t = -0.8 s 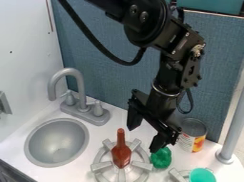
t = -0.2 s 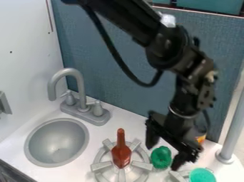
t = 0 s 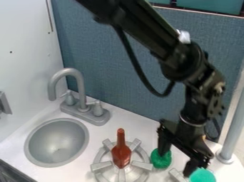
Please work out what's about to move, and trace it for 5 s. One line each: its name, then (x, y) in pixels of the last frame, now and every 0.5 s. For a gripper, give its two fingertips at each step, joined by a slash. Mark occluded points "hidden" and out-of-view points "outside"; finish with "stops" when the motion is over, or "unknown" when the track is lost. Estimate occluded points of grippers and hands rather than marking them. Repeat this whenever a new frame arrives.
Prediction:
teal plastic cup: (202, 177) (202, 177) (197, 179) (195, 181) hidden hidden hidden hidden hidden hidden hidden
black robot gripper: (162, 155)/(186, 175) (169, 163)/(193, 181) (173, 175)/(191, 181) (179, 181)/(189, 181) outside outside outside outside outside outside outside

